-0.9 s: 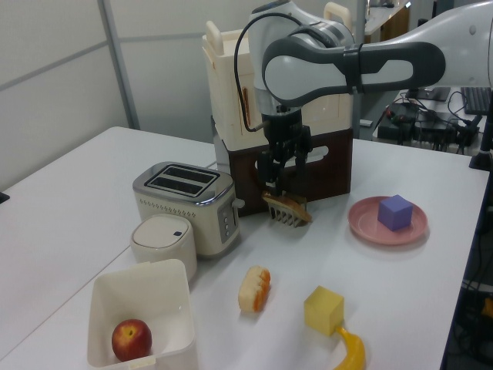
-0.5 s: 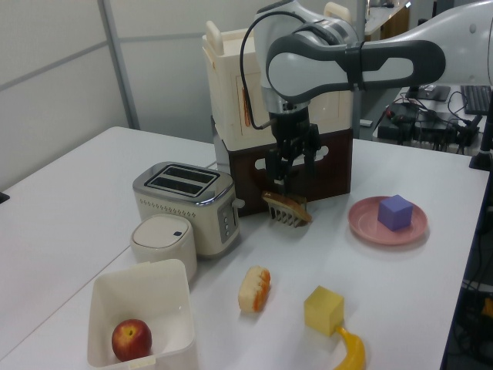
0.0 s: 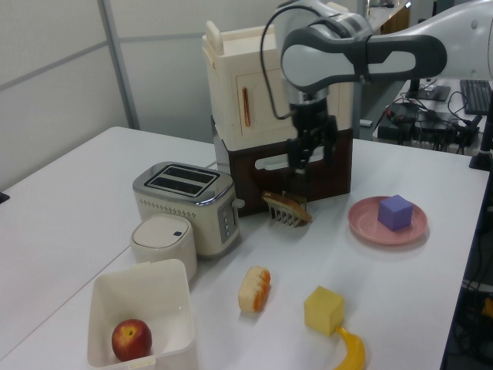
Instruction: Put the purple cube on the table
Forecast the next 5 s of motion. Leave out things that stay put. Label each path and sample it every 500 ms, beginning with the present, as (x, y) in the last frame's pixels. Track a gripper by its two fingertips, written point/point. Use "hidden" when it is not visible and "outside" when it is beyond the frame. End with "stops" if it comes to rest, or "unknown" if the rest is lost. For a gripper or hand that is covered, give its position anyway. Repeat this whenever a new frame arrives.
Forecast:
purple cube: (395, 213) (395, 213) (395, 213) (395, 213) (395, 213) (395, 213) (394, 213) (384, 206) (350, 198) (308, 246) (313, 284)
gripper: (329, 163)/(306, 181) (369, 164)/(352, 180) (375, 188)/(360, 206) (378, 197)/(363, 217) (410, 183)/(398, 202) (413, 191)/(403, 211) (406, 200)/(397, 220) (398, 202)/(392, 217) (361, 186)/(355, 196) (317, 232)/(309, 248) (304, 228)/(288, 251)

